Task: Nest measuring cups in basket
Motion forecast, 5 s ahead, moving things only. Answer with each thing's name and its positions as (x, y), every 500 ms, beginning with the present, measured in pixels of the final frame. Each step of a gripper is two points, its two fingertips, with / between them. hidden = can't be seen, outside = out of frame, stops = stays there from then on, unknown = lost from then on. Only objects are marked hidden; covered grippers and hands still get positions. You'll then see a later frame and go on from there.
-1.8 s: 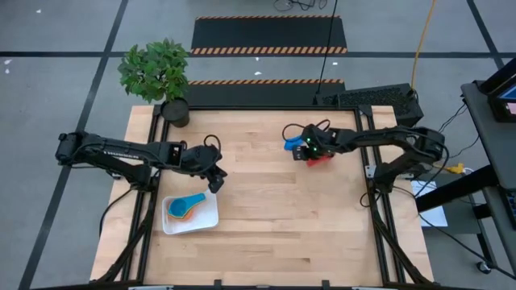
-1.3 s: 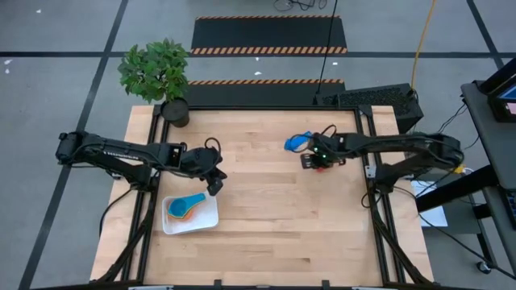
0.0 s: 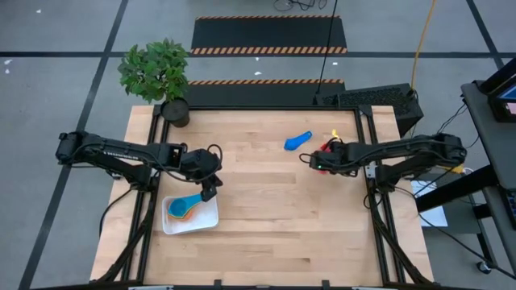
red measuring cup: (324, 161) (322, 160) (320, 158) (311, 158) (296, 161) (279, 178) (279, 182) (280, 184) (279, 186) stops
robot's left gripper: (222, 183)/(222, 184) (221, 185)/(222, 186) (222, 181)/(223, 182) (223, 174)/(223, 175) (223, 172)/(223, 172) (240, 169)/(242, 176) (248, 158)/(248, 177) (261, 164)/(261, 180) (266, 164)/(265, 179) (267, 167)/(265, 182) (269, 178)/(267, 186)
robot's right gripper: (318, 164)/(336, 168) (318, 164)/(333, 166) (320, 165)/(329, 165) (318, 167)/(324, 166) (298, 172)/(302, 169) (289, 192)/(289, 191) (296, 195)/(294, 196) (296, 197)/(294, 198) (297, 200)/(294, 201) stops

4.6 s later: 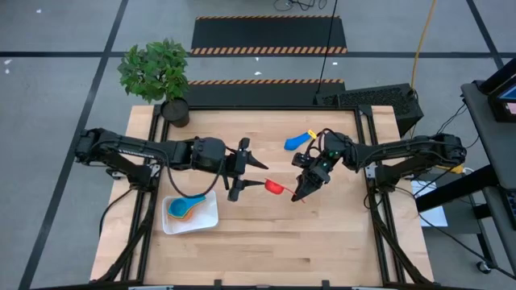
robot's left gripper: (268, 168)/(265, 183) (269, 180)/(267, 187) (267, 186)/(267, 186) (267, 184)/(265, 190) (266, 185)/(264, 191) (267, 184)/(265, 192) (267, 188)/(265, 194) (268, 185)/(266, 193) (267, 185)/(266, 192) stops

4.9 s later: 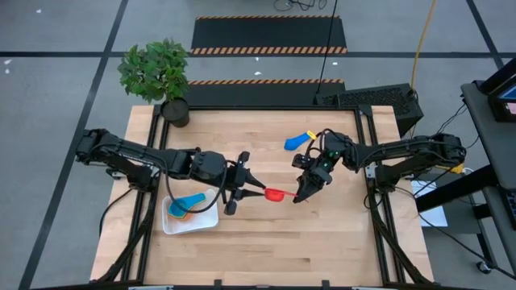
red measuring cup: (280, 195) (281, 194) (274, 185) (252, 159) (231, 142) (225, 137) (225, 131) (231, 140) (239, 152) (242, 160) (245, 155)
robot's left gripper: (265, 188)/(263, 195) (265, 190)/(264, 191) (263, 186)/(262, 187) (234, 155)/(234, 155) (212, 144)/(212, 145) (203, 136)/(203, 136) (208, 134)/(208, 134) (204, 136)/(204, 136) (221, 162)/(221, 162) stops
robot's right gripper: (296, 202)/(294, 203) (297, 202)/(294, 203) (292, 193)/(289, 195) (290, 165)/(287, 167) (284, 140)/(281, 145) (293, 126)/(285, 134) (285, 113)/(278, 120) (276, 125)/(269, 133) (273, 138)/(266, 150) (269, 149)/(264, 161) (267, 149)/(265, 155)

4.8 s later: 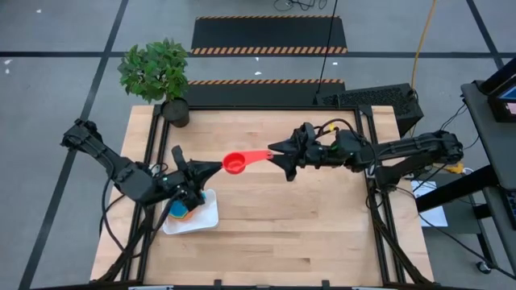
red measuring cup: (243, 160) (248, 146) (253, 132) (256, 126) (256, 132) (256, 137) (261, 121) (264, 112) (264, 107) stops
robot's left gripper: (223, 164)/(223, 165) (225, 163)/(225, 163) (224, 156)/(226, 160) (198, 130)/(203, 138) (173, 124)/(175, 124) (185, 131)/(187, 129) (220, 132)/(223, 131) (241, 123)/(244, 121) (246, 114)/(247, 113) (245, 109)/(245, 109) (245, 109)/(245, 109)
robot's right gripper: (267, 149)/(264, 159) (267, 150)/(266, 152) (267, 149)/(267, 149) (286, 115)/(286, 115) (277, 118)/(277, 118) (274, 130)/(274, 130) (279, 115)/(279, 115) (284, 105)/(284, 105) (284, 101)/(284, 101) stops

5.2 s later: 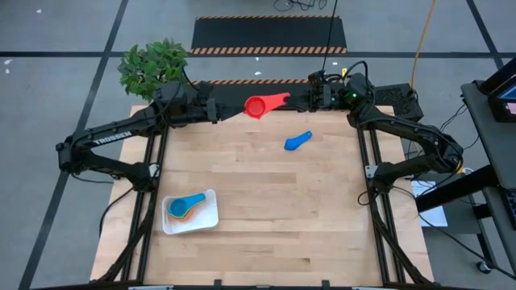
red measuring cup: (264, 105) (247, 120) (218, 138) (206, 154) (210, 187) (201, 196) (192, 206) (186, 213) (186, 212) (189, 207) (192, 202)
robot's left gripper: (245, 109)/(245, 109) (242, 116)/(242, 116) (205, 138)/(205, 138) (193, 155)/(193, 155) (196, 186)/(196, 186) (181, 201)/(181, 201) (170, 196)/(170, 196) (172, 210)/(172, 210) (173, 208)/(173, 208) (174, 206)/(174, 206) (179, 200)/(179, 200)
robot's right gripper: (283, 98)/(283, 98) (285, 103)/(282, 105) (296, 120)/(288, 124) (297, 120)/(290, 124) (305, 118)/(298, 122) (292, 122)/(288, 126) (284, 123)/(282, 128) (285, 130)/(283, 135) (273, 138)/(272, 143) (265, 151)/(261, 156) (230, 171)/(234, 171)

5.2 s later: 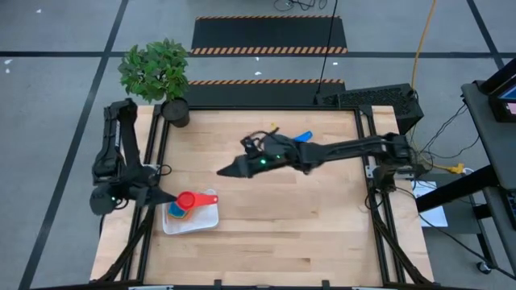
red measuring cup: (193, 200) (192, 191) (191, 194) (191, 197) (192, 193) (194, 186) (195, 183) (202, 182) (224, 179) (234, 174) (233, 169)
robot's left gripper: (178, 200)/(178, 200) (175, 193)/(175, 193) (174, 194)/(174, 194) (173, 200)/(173, 200) (174, 195)/(174, 195) (177, 189)/(177, 189) (179, 188)/(179, 188) (181, 188)/(178, 192) (179, 209)/(177, 215) (159, 229)/(158, 236) (156, 220)/(157, 225)
robot's right gripper: (217, 173)/(221, 173) (214, 189)/(217, 188) (213, 191)/(216, 190) (214, 196)/(218, 195) (213, 192)/(216, 190) (213, 189)/(215, 188) (212, 182)/(212, 182) (216, 177)/(216, 177) (236, 174)/(236, 174) (250, 173)/(250, 173) (245, 166)/(245, 166)

